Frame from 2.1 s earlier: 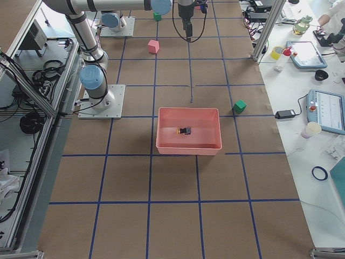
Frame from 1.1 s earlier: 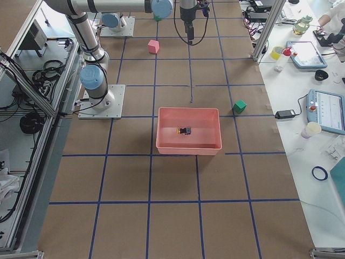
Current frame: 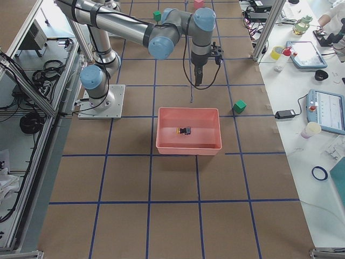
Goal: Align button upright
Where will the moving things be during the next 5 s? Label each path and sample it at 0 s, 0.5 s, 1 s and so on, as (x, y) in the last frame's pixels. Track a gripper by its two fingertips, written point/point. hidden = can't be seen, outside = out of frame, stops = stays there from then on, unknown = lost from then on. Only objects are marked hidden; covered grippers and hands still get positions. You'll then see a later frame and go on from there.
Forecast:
robot's right gripper: (197, 78)/(198, 91) (199, 104)/(199, 118) (196, 114)/(197, 128) (195, 117)/(196, 131) (195, 122)/(196, 136) (192, 124)/(192, 138) (191, 125)/(192, 139) (192, 125)/(192, 139) (189, 124)/(189, 138) (186, 124)/(186, 137) (185, 126)/(185, 137)

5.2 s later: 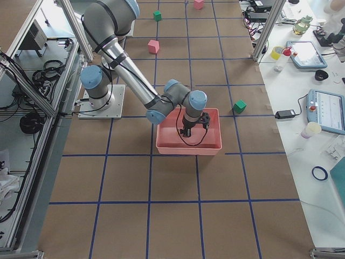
yellow-capped black push button: (184, 131) (188, 128) (192, 117) (195, 90) (198, 64) (196, 58) (192, 54) stops
robot's right gripper: (185, 129)/(185, 136) (187, 127)/(187, 134) (194, 118)/(194, 125) (201, 91)/(202, 97) (200, 62)/(200, 68) (196, 51)/(195, 56) (191, 51)/(191, 56) (190, 52)/(190, 56) (190, 52)/(189, 57) (190, 44)/(190, 54) (190, 39)/(192, 50)

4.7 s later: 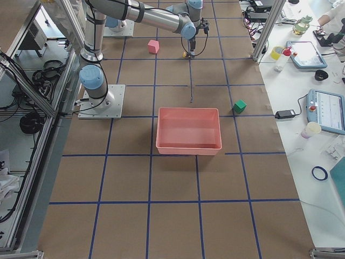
robot's left gripper: outside outside outside outside outside/(193, 1) (190, 15)/(192, 21) (186, 31)/(187, 38) (184, 43)/(186, 50) (185, 49)/(186, 56) (185, 51)/(186, 58) (186, 53)/(186, 57)
robot's right gripper: (190, 41)/(191, 51) (189, 38)/(190, 48) (182, 29)/(183, 40) (185, 27)/(185, 38) (186, 27)/(186, 38) stops

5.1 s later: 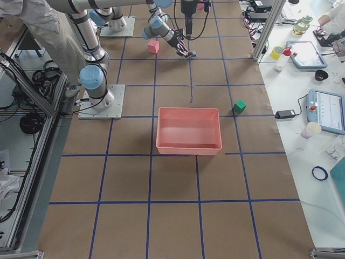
yellow-capped black push button: (191, 54) (194, 48) (196, 42) (195, 46) (196, 48) (194, 50) (193, 52) (192, 53) stops
robot's left gripper: (187, 52)/(187, 56) (194, 45)/(194, 48) (192, 39)/(194, 42) (191, 45)/(196, 46) (192, 47)/(198, 48) (190, 48)/(195, 49) (189, 50)/(194, 51) (188, 51)/(194, 52) (187, 47)/(198, 49) (194, 28)/(206, 29) (191, 4)/(199, 6)

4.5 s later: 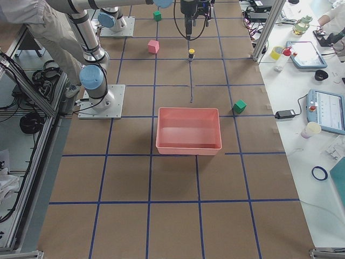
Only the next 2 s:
robot's left gripper: (195, 26)/(206, 27) (191, 1)/(198, 4) outside outside outside

